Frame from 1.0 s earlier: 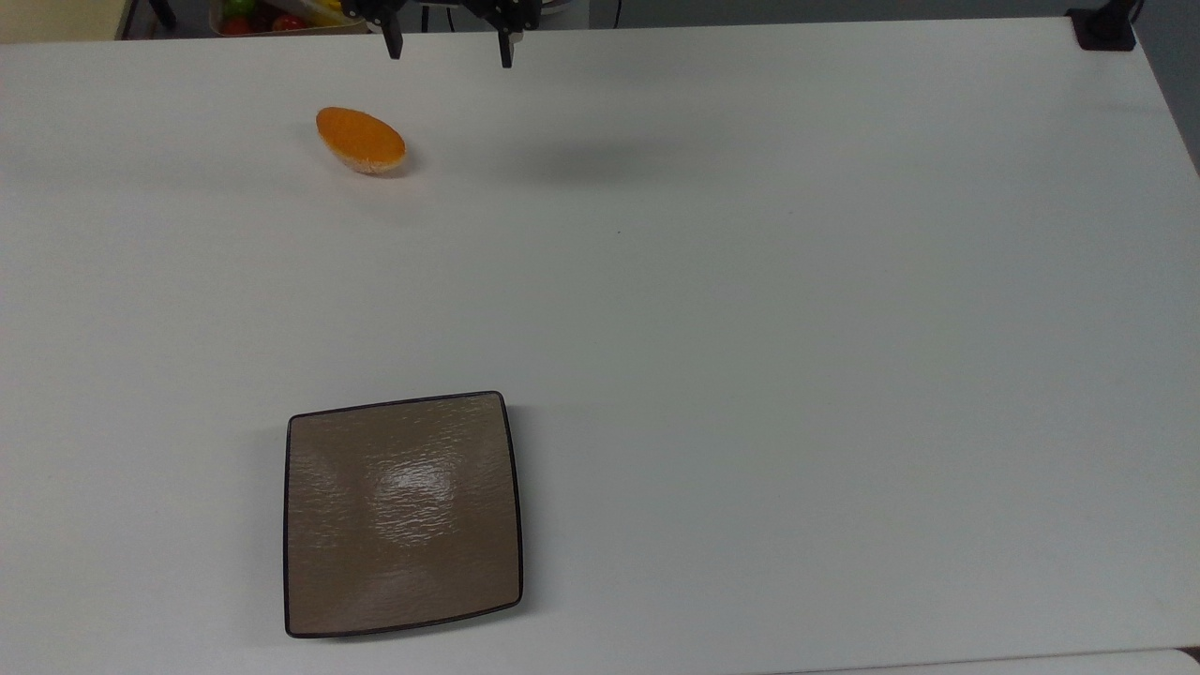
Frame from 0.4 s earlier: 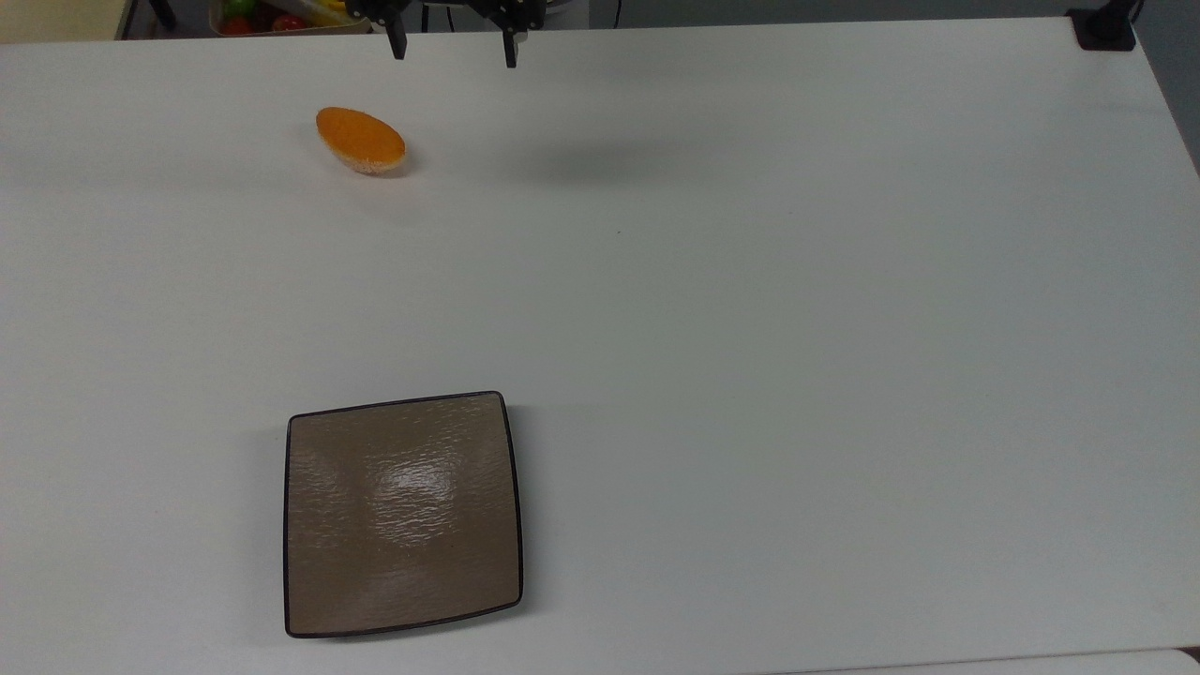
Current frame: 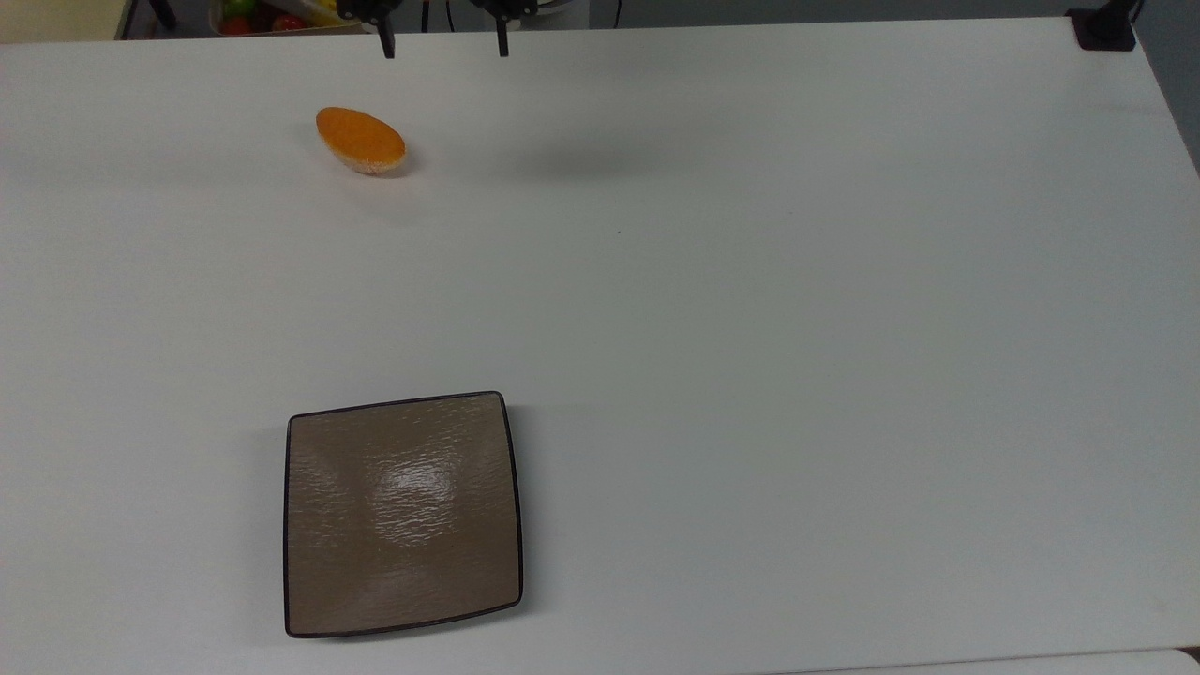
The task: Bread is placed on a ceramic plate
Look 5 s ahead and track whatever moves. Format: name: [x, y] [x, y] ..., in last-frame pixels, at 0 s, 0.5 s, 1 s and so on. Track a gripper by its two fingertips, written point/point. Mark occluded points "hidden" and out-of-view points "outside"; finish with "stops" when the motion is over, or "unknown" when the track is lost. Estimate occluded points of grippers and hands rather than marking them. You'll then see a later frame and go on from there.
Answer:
orange bread piece: [360, 141] [360, 141] [360, 141] [360, 141] [360, 141] [358, 142] [354, 145] [347, 164] [355, 227] [384, 363] [426, 453]
gripper: [394, 51]/[497, 49] [333, 17]/outside [295, 67]/[369, 33] [305, 124]/[367, 83] [318, 146]/[375, 102] [331, 160]/[377, 120] [348, 148]/[360, 138] [340, 167]/[355, 161] [346, 224]/[367, 221] [361, 358]/[390, 359] [407, 446]/[447, 449]

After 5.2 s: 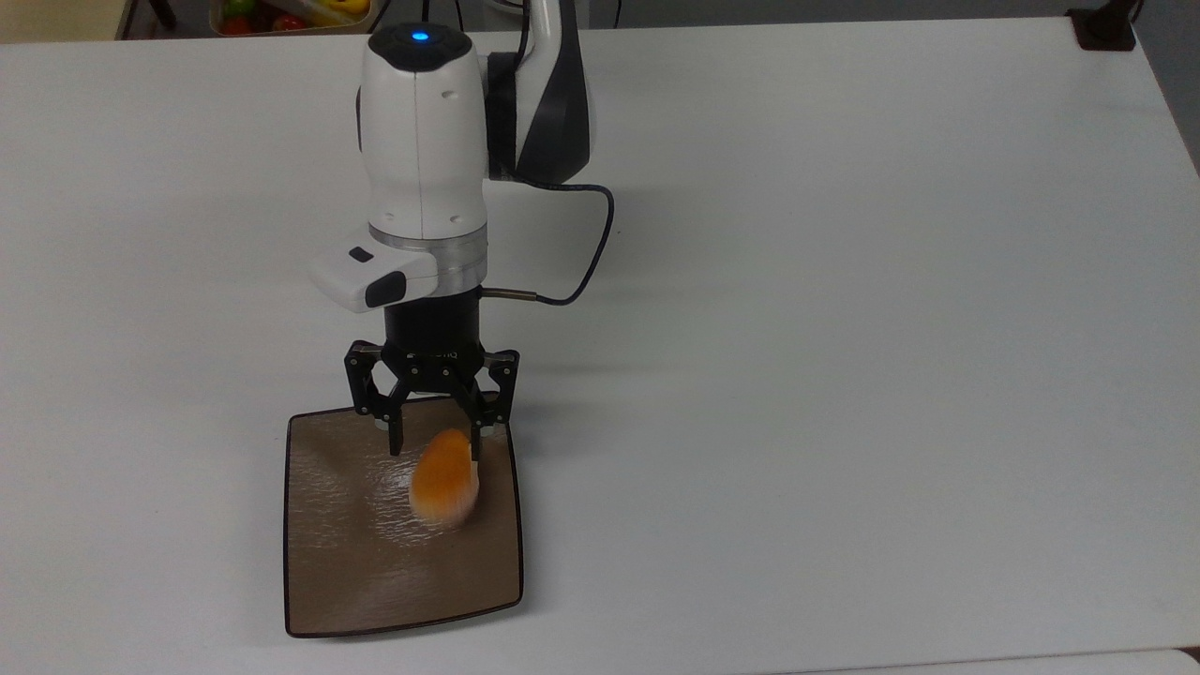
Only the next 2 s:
orange bread piece: [444, 478] [378, 539] stops
gripper: [401, 450]/[470, 454] [381, 443]/[478, 452] [372, 376]/[463, 389] [388, 222]/[483, 233] [413, 97]/[515, 99]

